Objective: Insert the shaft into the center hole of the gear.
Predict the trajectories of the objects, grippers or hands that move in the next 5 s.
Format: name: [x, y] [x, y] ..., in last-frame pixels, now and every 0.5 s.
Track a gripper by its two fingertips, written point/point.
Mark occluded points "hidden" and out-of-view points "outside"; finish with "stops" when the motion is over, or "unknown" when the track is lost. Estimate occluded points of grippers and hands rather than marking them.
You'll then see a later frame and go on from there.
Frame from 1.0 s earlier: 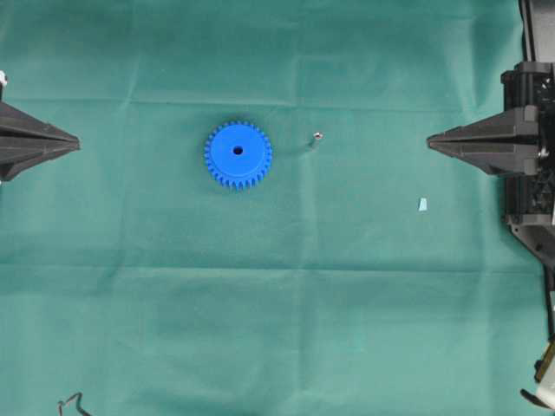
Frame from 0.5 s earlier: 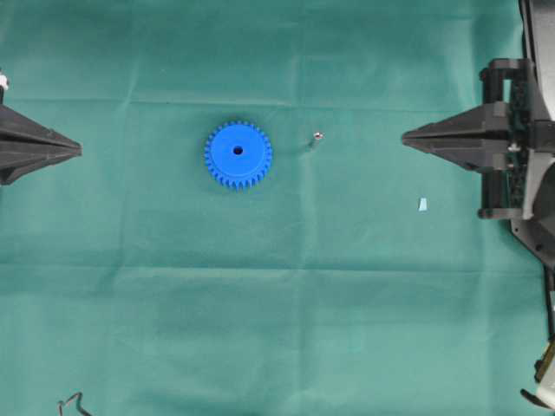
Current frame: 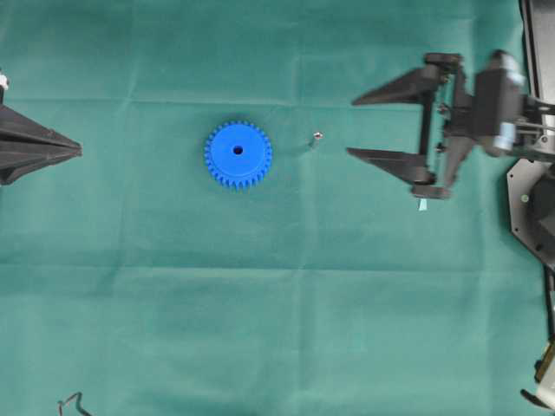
small metal shaft: [316, 140] [316, 140] [316, 139] [316, 139] [316, 136] [310, 129] [269, 131] [230, 135] [229, 140] [232, 138] [235, 136]
robot's right gripper: [349, 156]/[356, 93] [310, 143]/[325, 97] [307, 145]/[324, 104] [313, 139]/[316, 130] [314, 138]/[317, 130] [311, 130]/[313, 121] [257, 135]/[260, 126] [225, 138]/[227, 129] [225, 141]/[228, 132] [231, 136]/[233, 127] [229, 136]/[232, 127]

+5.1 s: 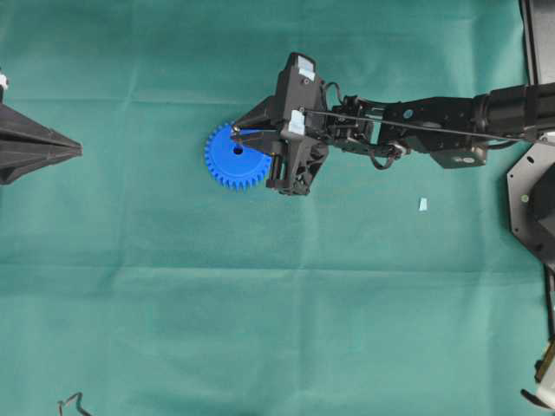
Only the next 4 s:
small metal shaft: [236, 135] [238, 145] [238, 143] [241, 142] [237, 144] [237, 148] stops
robot's right gripper: [229, 135]/[232, 126] [232, 147]/[234, 138] [232, 145]/[235, 136] [234, 143]/[236, 134] [229, 147]/[232, 138] [230, 151]/[232, 143] [229, 152]/[232, 143] [223, 160]/[235, 114] [258, 144]/[269, 91]

